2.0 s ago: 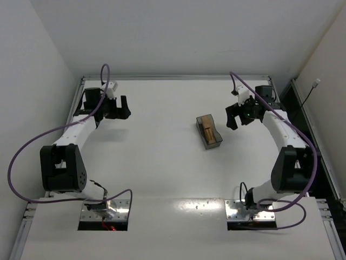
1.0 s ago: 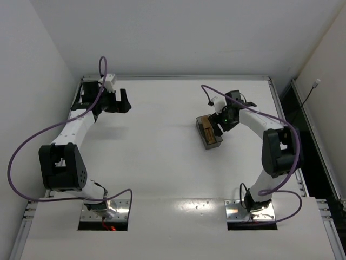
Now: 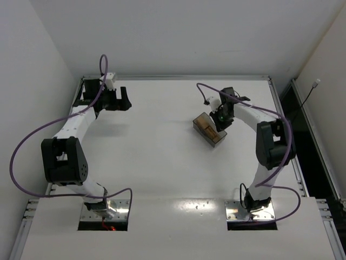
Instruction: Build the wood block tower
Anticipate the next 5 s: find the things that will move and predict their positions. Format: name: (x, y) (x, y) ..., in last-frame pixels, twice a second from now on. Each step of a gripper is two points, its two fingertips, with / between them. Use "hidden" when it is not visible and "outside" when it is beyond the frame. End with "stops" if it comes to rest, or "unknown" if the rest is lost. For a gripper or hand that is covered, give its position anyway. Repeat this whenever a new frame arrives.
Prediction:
smoky transparent plastic bin: (210, 129) (191, 121) (189, 121) (184, 129) (188, 121) (186, 121) (187, 117) (203, 94) (243, 104) (251, 105) (251, 106)
long wooden block: (203, 122) (182, 119) (182, 119) (157, 138) (152, 138) stops
long wooden block: (212, 133) hidden hidden (177, 134) (171, 153) stops
small wooden cube: hidden hidden hidden hidden (178, 124) (172, 131) (167, 143) (165, 147) stops
robot's left gripper: (116, 104)/(131, 105) (103, 105)/(119, 101) (101, 107)/(117, 102) (101, 103)/(116, 98) (102, 103)/(117, 99) (103, 103)/(118, 98) (105, 104)/(120, 100) (116, 103)/(131, 103) (122, 102)/(136, 103) (135, 108)/(149, 110) (145, 137)/(157, 140)
robot's right gripper: (217, 131)/(217, 131) (203, 117)/(203, 117) (199, 118)/(199, 118) (190, 123)/(190, 123) (193, 116)/(193, 116) (188, 116)/(188, 116) (191, 113)/(191, 113) (216, 84)/(216, 84) (251, 113)/(251, 113) (251, 111)/(262, 111) (246, 99)/(260, 98)

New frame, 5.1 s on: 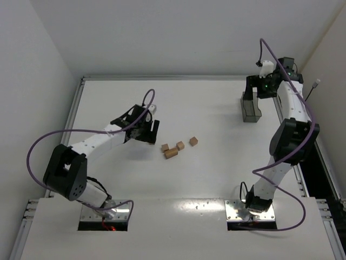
long wooden block: (152, 138) hidden (159, 137) (170, 137) (169, 140) (169, 137) (170, 134) (170, 131) (174, 130) (183, 131) (181, 140)
small wooden cube: (165, 147) (165, 147) (168, 147) (175, 147) stops
robot's left gripper: (145, 138)/(156, 140) (148, 141)/(158, 143) (157, 143)/(160, 144) (166, 138)/(167, 140) (165, 143)/(165, 145) (166, 139)/(165, 141) (167, 135)/(166, 138) (167, 134)/(167, 136) (156, 127)/(158, 133) (134, 121)/(139, 118) (123, 116)/(135, 112)
robot's right gripper: (244, 98)/(258, 97) (239, 101)/(252, 99) (232, 102)/(243, 99) (202, 114)/(203, 107) (185, 126)/(181, 119) (179, 136)/(175, 130) (178, 135)/(174, 131) (173, 131)/(173, 130) (181, 127)/(181, 125) (183, 130)/(184, 127) (181, 141)/(183, 138)

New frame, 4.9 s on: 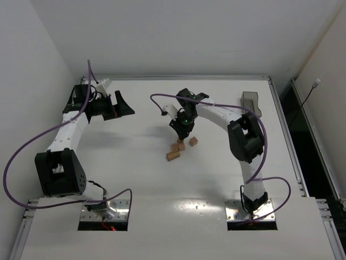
long wooden block: (181, 138) (181, 147) (178, 131) (182, 137) stops
small wooden cube: (182, 146) (184, 160) stops
robot's left gripper: (124, 115)/(135, 112) (123, 117)/(135, 114) (121, 118)/(134, 115) (121, 118)/(134, 115) (121, 118)/(134, 115) (122, 119)/(134, 116) (122, 119)/(135, 116) (123, 119)/(135, 116) (129, 126)/(142, 127) (159, 151)/(163, 159) (168, 151)/(169, 158)
robot's right gripper: (181, 138)/(183, 136) (181, 147)/(182, 144) (178, 133)/(179, 130) (182, 138)/(183, 134) (182, 139)/(182, 136) (182, 139)/(182, 136) (182, 139)/(182, 136) (183, 140)/(183, 132) (183, 137)/(183, 124) (207, 120)/(217, 110) (213, 119)/(224, 112)

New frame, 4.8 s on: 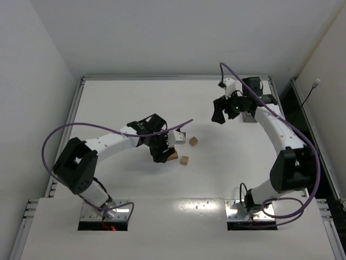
long wooden block: (171, 156) (171, 156) hidden hidden (169, 149) (174, 130) (178, 130) (179, 131) (179, 133) (193, 156) (211, 177)
robot's left gripper: (165, 154)/(166, 162) (172, 154)/(173, 161) (176, 153)/(177, 160) (174, 158)/(174, 162) (173, 144)/(174, 147) (178, 128)/(179, 130) (183, 129)/(183, 131) (183, 130)/(184, 132) (183, 131)/(184, 133) (175, 130)/(178, 137) (153, 124)/(164, 132)
robot's right gripper: (212, 119)/(223, 112) (215, 119)/(226, 113) (218, 120)/(228, 114) (219, 120)/(228, 115) (208, 129)/(213, 121) (193, 132)/(191, 124) (189, 126)/(187, 120) (185, 130)/(182, 124) (183, 130)/(182, 127) (186, 129)/(186, 129) (198, 148)/(198, 146)

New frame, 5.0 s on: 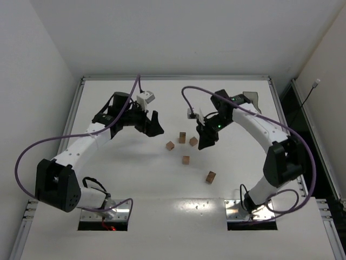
long wooden block: (211, 177) (211, 177) (211, 177) (211, 177) (211, 177) (211, 177) (211, 177) (211, 177) (211, 177) (210, 175) (191, 138)
robot's left gripper: (153, 124)/(164, 132) (140, 124)/(154, 129) (135, 123)/(150, 128) (157, 134)/(165, 147) (198, 149)/(192, 163) (206, 165)/(200, 173) (215, 167)/(210, 175) (215, 172)/(210, 180) (216, 174)/(211, 181) (215, 174)/(213, 178) (193, 133)/(195, 136)
robot's right gripper: (198, 148)/(198, 146) (212, 164)/(214, 157) (217, 180)/(218, 172) (226, 156)/(230, 148) (259, 139)/(271, 135) (264, 140)/(279, 140) (263, 139)/(278, 140) (263, 139)/(277, 141) (263, 139)/(277, 141) (262, 139)/(276, 141) (258, 138)/(270, 140)

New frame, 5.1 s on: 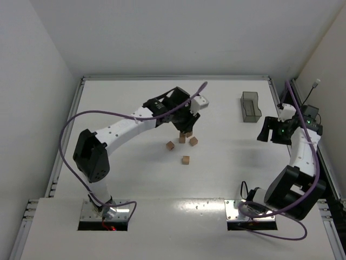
long wooden block: (188, 132) (181, 130) stops
robot's left gripper: (190, 128)/(192, 131) (179, 127)/(183, 128) (184, 129)/(188, 130) (185, 126)/(189, 127) (184, 126)/(188, 127) (184, 128)/(188, 129) (183, 128)/(187, 129) (183, 129)/(187, 129) (176, 129)/(193, 133) (165, 106)/(184, 114) (119, 108)/(139, 110)
robot's right gripper: (258, 138)/(270, 140) (252, 134)/(267, 135) (252, 134)/(267, 135) (252, 134)/(267, 135) (252, 134)/(267, 134) (252, 134)/(267, 134) (252, 134)/(267, 134) (252, 134)/(267, 134) (252, 134)/(267, 134) (227, 145)/(236, 136) (201, 146)/(207, 139)

